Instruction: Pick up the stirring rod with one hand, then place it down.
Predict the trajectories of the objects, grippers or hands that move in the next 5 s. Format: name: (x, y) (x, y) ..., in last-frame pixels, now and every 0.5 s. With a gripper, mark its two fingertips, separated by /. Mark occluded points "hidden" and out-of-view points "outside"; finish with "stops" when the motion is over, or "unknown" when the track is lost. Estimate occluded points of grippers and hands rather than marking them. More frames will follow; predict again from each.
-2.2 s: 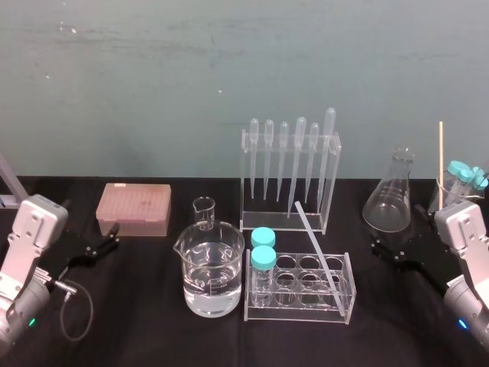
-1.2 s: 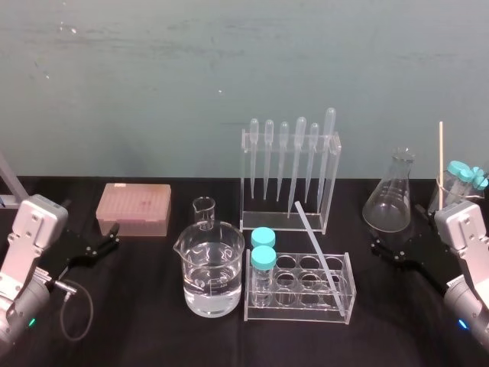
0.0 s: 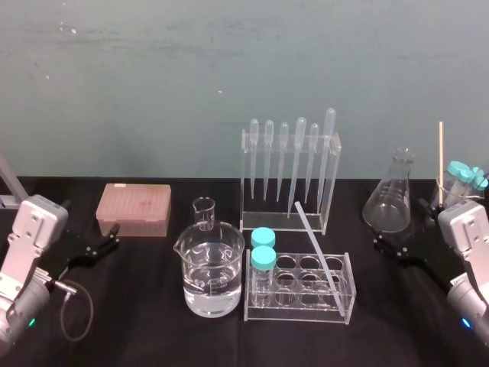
translucent white stirring rod: (320, 258) (320, 258) (320, 258) (320, 258) (320, 258) (320, 258) (320, 258) (320, 258) (322, 257) (321, 248) (316, 212)
robot's right gripper: (373, 224)/(416, 201) (354, 215)/(397, 187) (314, 222)/(354, 188) (291, 230)/(325, 199) (285, 236)/(317, 209) (285, 236)/(317, 208) (287, 233)/(313, 211) (296, 227)/(306, 217) (302, 224)/(305, 222) (303, 216)/(306, 213) (294, 171)/(298, 168)

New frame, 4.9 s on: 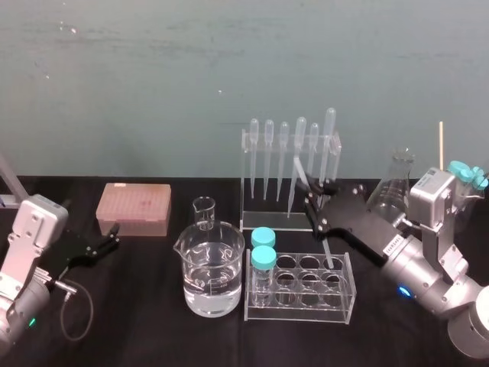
translucent white stirring rod: (314, 213) (322, 205) (330, 198) (338, 190) stops
robot's right gripper: (295, 178)/(299, 175) (309, 155)/(313, 151) (334, 157)/(338, 154) stops

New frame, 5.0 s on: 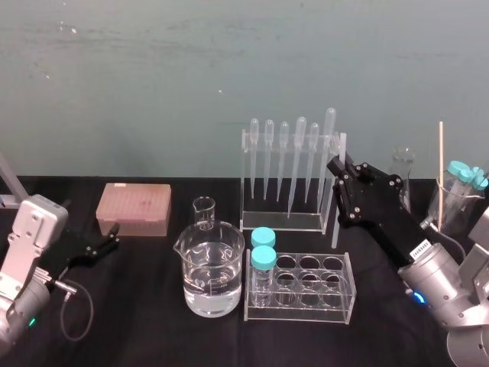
translucent white stirring rod: (338, 190) (335, 209) (335, 219) (341, 222) (334, 229) (330, 241) (328, 249) (326, 250) (324, 250) (322, 255) (320, 261)
robot's right gripper: (332, 158)/(336, 155) (327, 176)/(331, 173) (326, 185)/(330, 183) (333, 189)/(336, 186) (324, 195)/(328, 193) (319, 207)/(323, 205) (317, 215)/(320, 213) (315, 216)/(318, 214) (315, 216)/(319, 213) (304, 219)/(323, 205) (298, 225)/(331, 201)

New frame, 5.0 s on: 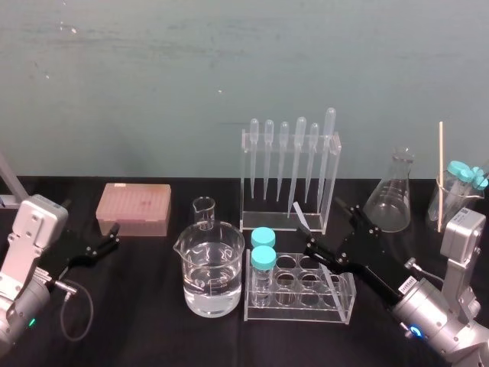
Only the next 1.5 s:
robot's right gripper: (298, 225)/(331, 201) (316, 189)/(357, 164) (389, 203)/(436, 194) (393, 223)/(440, 217)

